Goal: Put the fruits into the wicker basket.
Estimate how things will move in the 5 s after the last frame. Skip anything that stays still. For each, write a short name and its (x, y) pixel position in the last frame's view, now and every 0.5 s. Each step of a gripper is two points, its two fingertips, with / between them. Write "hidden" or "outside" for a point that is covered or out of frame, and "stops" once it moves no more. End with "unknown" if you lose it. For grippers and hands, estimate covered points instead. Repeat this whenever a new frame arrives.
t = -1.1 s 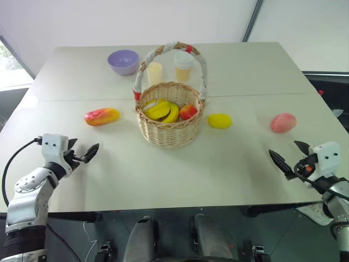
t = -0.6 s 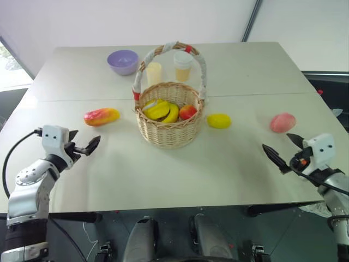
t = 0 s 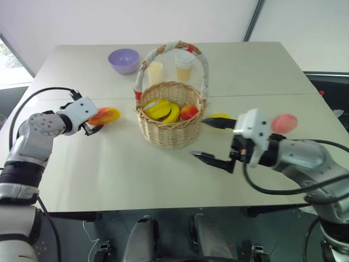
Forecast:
red and yellow mango: (102, 116) (104, 113) (113, 106) (168, 98) (181, 117) (179, 125) stops
yellow lemon: (220, 121) (220, 121) (220, 121) (220, 121) (220, 121) (221, 120) (213, 118) (189, 117) (166, 116) stops
left gripper: (93, 109)/(104, 125) (102, 107)/(109, 120) (110, 100)/(119, 112) (158, 87)/(176, 101) (168, 99)/(186, 118) (163, 117)/(178, 137) (160, 115)/(176, 136) (150, 111)/(168, 131) (141, 106)/(160, 126) (182, 108)/(198, 132) (183, 108)/(199, 132)
right gripper: (190, 152)/(201, 120) (170, 157)/(179, 124) (176, 152)/(185, 120) (200, 133)/(214, 107) (209, 131)/(222, 108) (215, 130)/(224, 111) (210, 124)/(218, 105) (188, 114)/(197, 88) (167, 105)/(176, 71) (264, 111)/(293, 102) (270, 120)/(290, 114)

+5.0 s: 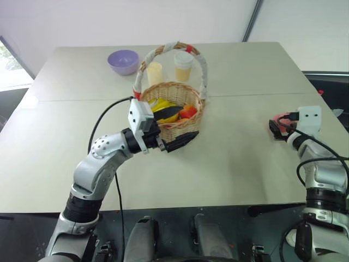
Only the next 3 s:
yellow lemon: (165, 116) (165, 116) (160, 115) (160, 115) (157, 115) (173, 107) (249, 81)
pink peach: (284, 123) (279, 115) (172, 92) (178, 99) (178, 96) (196, 91) (282, 76)
wicker basket: (170, 106) (170, 106) (170, 106) (170, 106) (167, 106) (186, 98) (270, 76)
yellow banana bunch: (162, 111) (162, 111) (162, 111) (162, 111) (159, 110) (176, 103) (255, 81)
red apple: (188, 112) (188, 112) (188, 112) (188, 112) (185, 112) (202, 107) (281, 91)
left gripper: (183, 108)/(199, 132) (171, 109)/(187, 132) (132, 107)/(148, 127) (134, 106)/(152, 126) (140, 105)/(158, 124) (143, 106)/(161, 125) (149, 104)/(166, 123)
right gripper: (270, 120)/(290, 114) (266, 115)/(287, 110) (160, 102)/(181, 81) (154, 102)/(170, 75) (194, 94)/(212, 83) (215, 85)/(223, 82) (302, 77)/(307, 70)

